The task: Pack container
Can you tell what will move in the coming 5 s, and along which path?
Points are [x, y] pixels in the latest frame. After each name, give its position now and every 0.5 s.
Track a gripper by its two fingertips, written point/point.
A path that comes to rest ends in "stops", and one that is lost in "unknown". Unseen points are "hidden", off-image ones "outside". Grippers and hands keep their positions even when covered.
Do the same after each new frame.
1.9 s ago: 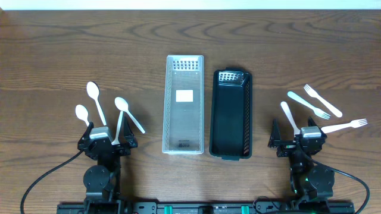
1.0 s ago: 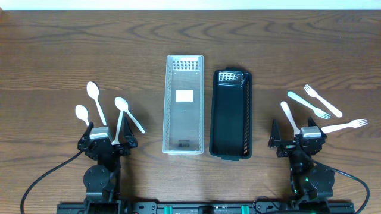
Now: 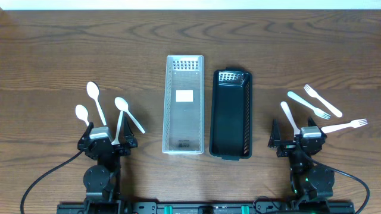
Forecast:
black plastic basket: [231, 114] [231, 114] [231, 114] [231, 114] [231, 114] [230, 114] [228, 114] [225, 113] [222, 113] stops
robot's left gripper: [92, 123]/[124, 118] [97, 128]/[127, 123] [88, 111]/[122, 105] [115, 113]/[131, 111] [135, 121]/[138, 120] [139, 121]/[140, 121] [155, 123]/[156, 123] [157, 123]/[158, 123] [153, 122]/[154, 122] [121, 107]/[148, 107] [92, 115]/[123, 108]
robot's right gripper: [275, 120]/[308, 118] [270, 123]/[301, 121] [276, 112]/[309, 113] [274, 115]/[277, 115] [267, 120]/[267, 120] [255, 124]/[255, 124] [249, 121]/[249, 121] [242, 119]/[244, 119] [244, 119]/[250, 118] [269, 96]/[301, 96] [297, 120]/[327, 127]

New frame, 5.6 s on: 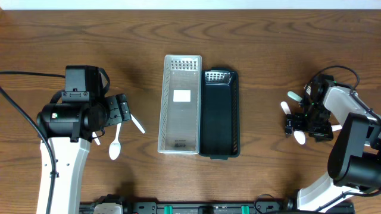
white plastic spoon: [293, 124] [293, 124] [293, 124] [294, 124] [296, 124] [296, 124] [296, 124] [297, 124] [290, 120] [261, 97] [239, 77]
robot's right gripper: [288, 136]/[316, 140] [287, 133]/[313, 138] [291, 134]/[306, 136] [294, 134]/[303, 136] [292, 136]/[305, 139] [292, 139]/[304, 142] [292, 138]/[304, 141] [294, 137]/[303, 139] [292, 136]/[301, 137] [259, 98]/[268, 98] [227, 104]/[235, 105]

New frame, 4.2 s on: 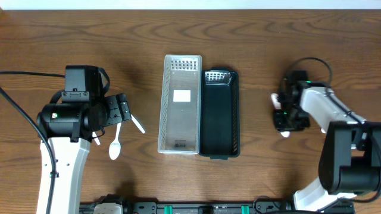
white plastic spoon: [280, 116] [244, 81] hidden hidden [213, 108] stops
robot's right gripper: [279, 129]/[287, 129] [239, 93]/[248, 93] [221, 115]/[230, 115] [217, 116]/[232, 116] [225, 94]/[253, 88] [311, 93]/[339, 83] [301, 107]/[318, 95] [299, 109]/[315, 97] [297, 113]/[314, 101] [299, 114]/[315, 102] [301, 111]/[313, 103]

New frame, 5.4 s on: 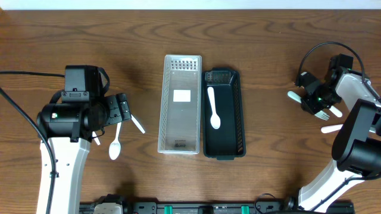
mint green plastic fork: [308, 106] [306, 105] [293, 88] [257, 73] [229, 96] [228, 108] stops
robot's right gripper: [304, 108]/[310, 104] [304, 107]/[307, 105] [291, 101]/[293, 99] [253, 62]/[256, 61] [223, 99]/[225, 99] [217, 102]/[229, 100] [295, 52]/[315, 49] [321, 89]/[344, 82] [310, 99]/[329, 92] [309, 101]/[328, 94] [314, 100]/[325, 96]

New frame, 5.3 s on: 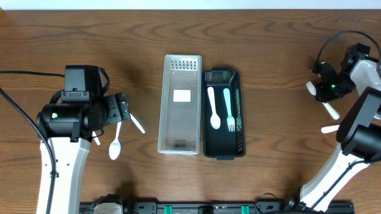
white plastic fork: [323, 100] [303, 101] [272, 102] [241, 103] [221, 121] [222, 133] stops
robot's right gripper: [317, 99]/[321, 97] [318, 98]/[320, 97] [302, 71]/[305, 71] [243, 80]/[245, 80] [218, 116]/[221, 116] [210, 107]/[222, 107] [306, 55]/[328, 78] [365, 103]/[376, 131] [348, 114]/[360, 136] [345, 111]/[357, 133] [342, 115]/[349, 131]

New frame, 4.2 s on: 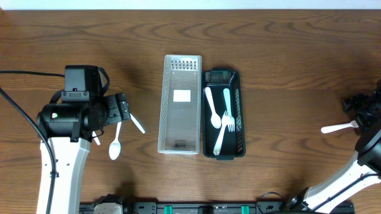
white plastic fork: [345, 125] [345, 125] [345, 125] [343, 123] [328, 115] [269, 87] [223, 114] [219, 121] stops
robot's left gripper: [90, 113]/[122, 106] [90, 113]/[122, 106] [90, 113]/[122, 106] [90, 113]/[122, 106] [90, 113]/[122, 106] [90, 113]/[122, 106] [90, 114]/[122, 106] [90, 114]/[122, 107] [94, 114]/[125, 108] [106, 126]/[133, 123] [111, 134]/[136, 131]
robot's right gripper: [347, 111]/[359, 133] [343, 112]/[354, 135] [342, 118]/[347, 128] [343, 123]/[344, 125] [339, 110]/[340, 112] [255, 81]/[257, 81] [216, 112]/[218, 112] [213, 109]/[226, 108] [282, 61]/[299, 66] [294, 74]/[309, 80] [292, 78]/[307, 83]

